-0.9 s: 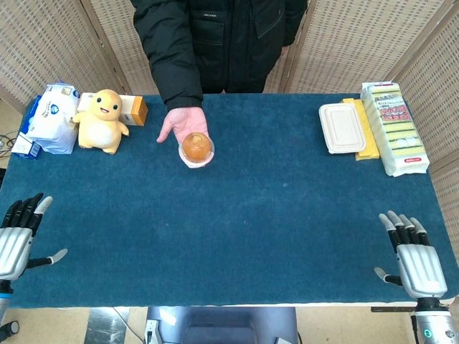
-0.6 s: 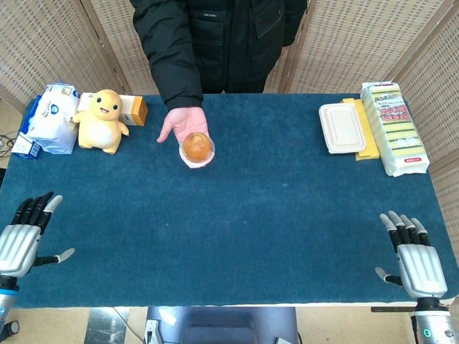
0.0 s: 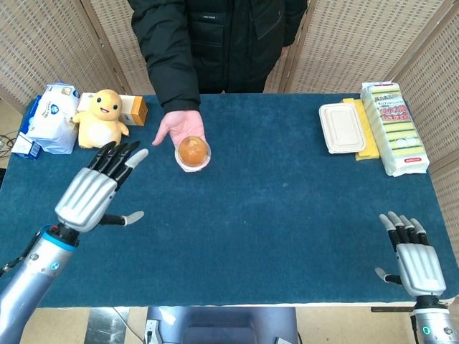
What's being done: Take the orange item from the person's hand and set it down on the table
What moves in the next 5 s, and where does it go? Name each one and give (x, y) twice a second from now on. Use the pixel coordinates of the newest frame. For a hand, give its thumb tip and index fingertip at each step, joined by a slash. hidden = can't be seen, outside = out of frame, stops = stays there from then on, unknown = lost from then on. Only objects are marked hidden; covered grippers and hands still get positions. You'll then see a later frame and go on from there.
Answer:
orange jelly cup: (193, 151) hidden (175, 148) (174, 145) (171, 143) (172, 143) (172, 143) (148, 159) (156, 174) (164, 183) (166, 184)
left robot hand: (143, 213)/(147, 150) (195, 185)/(206, 127) (188, 175)/(197, 118) (186, 162)/(193, 110) (185, 157)/(189, 118) (189, 153)/(187, 125) (189, 154)/(187, 125) (164, 171)/(160, 142) (169, 183)/(167, 161) (172, 194)/(175, 167) (160, 204)/(163, 159)
person's outstretched hand: (154, 144)/(181, 165) (136, 140)/(162, 162) (130, 136)/(163, 160) (127, 134)/(162, 158) (123, 132)/(160, 156) (124, 133)/(160, 156) (128, 132)/(162, 158) (140, 130)/(171, 160) (146, 126)/(184, 158) (150, 123)/(188, 153) (152, 125)/(189, 152)

